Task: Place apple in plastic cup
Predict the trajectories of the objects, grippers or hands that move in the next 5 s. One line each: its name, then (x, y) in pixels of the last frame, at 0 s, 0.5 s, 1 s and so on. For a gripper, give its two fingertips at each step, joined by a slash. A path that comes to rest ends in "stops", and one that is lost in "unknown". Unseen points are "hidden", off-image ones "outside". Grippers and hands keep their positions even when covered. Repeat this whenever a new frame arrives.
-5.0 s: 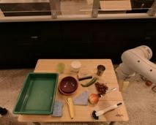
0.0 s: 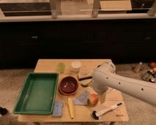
robot's right gripper: (102, 103)/(90, 88) (100, 104)/(88, 90) (100, 105)/(89, 91) (100, 106)/(90, 93) (101, 106)/(90, 92) (102, 107)/(90, 92) (102, 106)/(91, 92) (102, 106)/(91, 92) (101, 104)/(93, 95) (102, 104)/(93, 94) (99, 99)/(96, 95)

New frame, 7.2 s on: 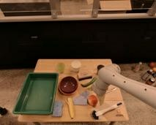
red apple: (93, 100) (93, 100) (93, 100) (93, 100) (93, 100) (93, 100) (93, 97) (93, 93) (92, 87) (90, 84) (87, 80)
robot's right gripper: (100, 105)/(86, 92) (99, 107)/(86, 93) (98, 108)/(86, 95) (94, 105)/(89, 100) (93, 102)/(92, 101) (93, 101)/(93, 100) (94, 99)/(93, 98) (93, 95)/(93, 94) (92, 90)/(91, 90) (91, 86)/(90, 85) (87, 82)/(86, 81)

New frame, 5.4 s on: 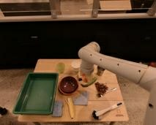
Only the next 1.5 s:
red apple: (85, 78) (83, 75) (82, 74) (80, 73)
robot's right gripper: (85, 80)/(85, 79) (83, 78)/(83, 78) (82, 76)/(81, 75) (80, 74)/(80, 73)

